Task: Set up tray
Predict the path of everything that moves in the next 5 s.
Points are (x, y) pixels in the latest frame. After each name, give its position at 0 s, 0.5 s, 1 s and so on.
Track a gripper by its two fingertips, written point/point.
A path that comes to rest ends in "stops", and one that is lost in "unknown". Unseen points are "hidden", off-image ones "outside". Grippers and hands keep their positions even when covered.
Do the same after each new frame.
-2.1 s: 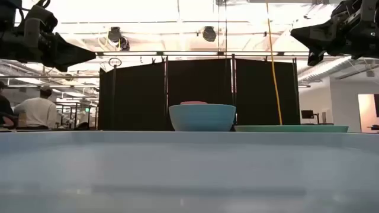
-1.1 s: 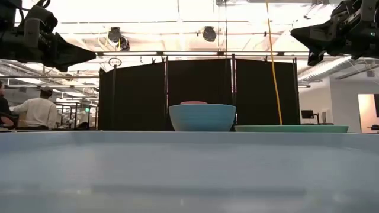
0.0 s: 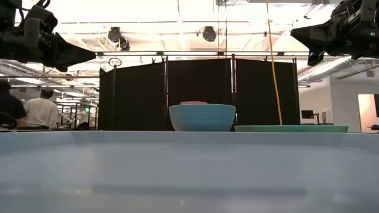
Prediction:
robot's right gripper: (291, 53)/(291, 53) (291, 53)/(291, 53) (291, 53)/(291, 53) (291, 52)/(291, 52) (291, 49)/(291, 49) (284, 61)/(284, 61) (293, 91)/(293, 91) (296, 114)/(299, 114) (287, 127)/(293, 126) (291, 139)/(296, 138) (295, 146)/(297, 146)

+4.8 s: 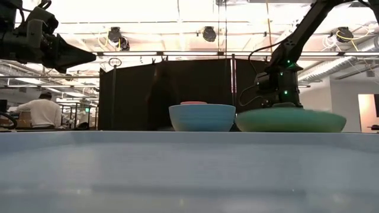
green plate: (290, 122) (287, 130) (277, 111) (266, 64) (308, 9) (314, 86) (326, 135) (326, 139) (324, 137) (325, 140) (325, 141)
robot's right gripper: (294, 146)/(298, 145) (298, 143)/(298, 143) (292, 104)/(292, 104) (284, 69)/(284, 69) (282, 46)/(282, 46) (279, 85)/(279, 85) (282, 123)/(282, 123) (279, 128)/(279, 128) (272, 129)/(272, 129) (281, 146)/(281, 146) (291, 148)/(285, 148)

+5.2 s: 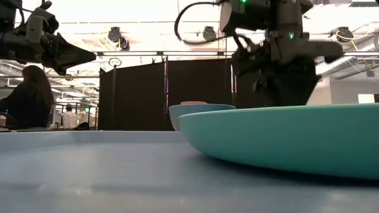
blue bowl: (203, 120) (203, 120) (203, 120) (203, 120) (203, 120) (203, 120) (203, 120) (203, 120) (204, 120) (207, 102) (237, 62)
robot's left gripper: (96, 57)/(96, 55) (96, 57)/(96, 56) (97, 57)/(96, 56) (111, 55)/(111, 54) (184, 71)/(185, 71) (223, 80)/(225, 83) (217, 106)/(213, 111) (215, 125)/(211, 129) (215, 127)/(214, 128) (219, 98)/(219, 98) (237, 53)/(237, 53)
robot's right gripper: (289, 136)/(282, 137) (261, 26)/(261, 27) (290, 34)/(290, 34) (297, 37)/(297, 37) (300, 32)/(300, 32) (303, 53)/(303, 53) (304, 58)/(304, 58) (304, 58)/(304, 58) (304, 58)/(304, 58) (304, 57)/(304, 57) (303, 54)/(303, 54)

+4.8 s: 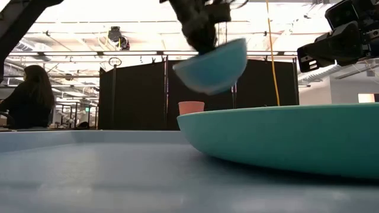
blue bowl: (212, 67) (273, 54) (304, 64) (319, 75) (332, 84) (340, 86) stops
robot's left gripper: (223, 66)/(223, 66) (273, 38)/(274, 37) (269, 91)/(270, 91) (280, 90)/(280, 90) (285, 108)/(286, 108) (291, 109)/(296, 107) (267, 32)/(270, 22) (164, 8)/(164, 7) (114, 32)/(114, 32) (100, 32)/(100, 32) (103, 57)/(102, 56)
robot's right gripper: (304, 57)/(304, 57) (302, 49)/(302, 49) (301, 49)/(301, 49) (301, 49)/(301, 49) (301, 50)/(301, 50) (301, 53)/(301, 53) (301, 53)/(301, 53) (302, 57)/(302, 57) (301, 54)/(301, 54) (301, 54)/(301, 54) (278, 62)/(278, 62)

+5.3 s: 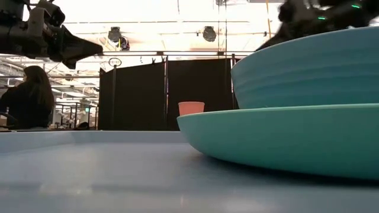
pink cup: (191, 118) (191, 118) (191, 118) (191, 118) (191, 118) (194, 117) (192, 115) (184, 72) (165, 46) (160, 65) (166, 104)
robot's right gripper: (254, 61)/(254, 61) (214, 72)/(214, 72) (196, 91)/(197, 92) (193, 106)/(199, 107) (194, 109)/(199, 110) (197, 121)/(202, 121) (193, 117)/(193, 117) (185, 76)/(185, 76) (159, 43)/(159, 43) (149, 94)/(149, 94) (163, 109)/(163, 109)

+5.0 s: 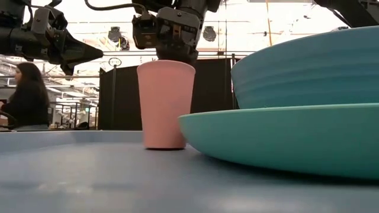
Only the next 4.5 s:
robot's left gripper: (104, 53)/(103, 52) (104, 53)/(103, 52) (104, 53)/(103, 52) (104, 54)/(103, 53) (103, 54)/(103, 53) (103, 55)/(103, 53) (103, 55)/(103, 53) (105, 63)/(105, 63) (104, 102)/(104, 103) (106, 120)/(107, 117)
robot's right gripper: (163, 109)/(163, 109) (160, 112)/(160, 112) (160, 113)/(160, 114) (159, 103)/(161, 107) (168, 2)/(167, 15) outside (275, 29)/(275, 29) (272, 55)/(272, 55) (273, 51)/(273, 51) (274, 56)/(274, 56)

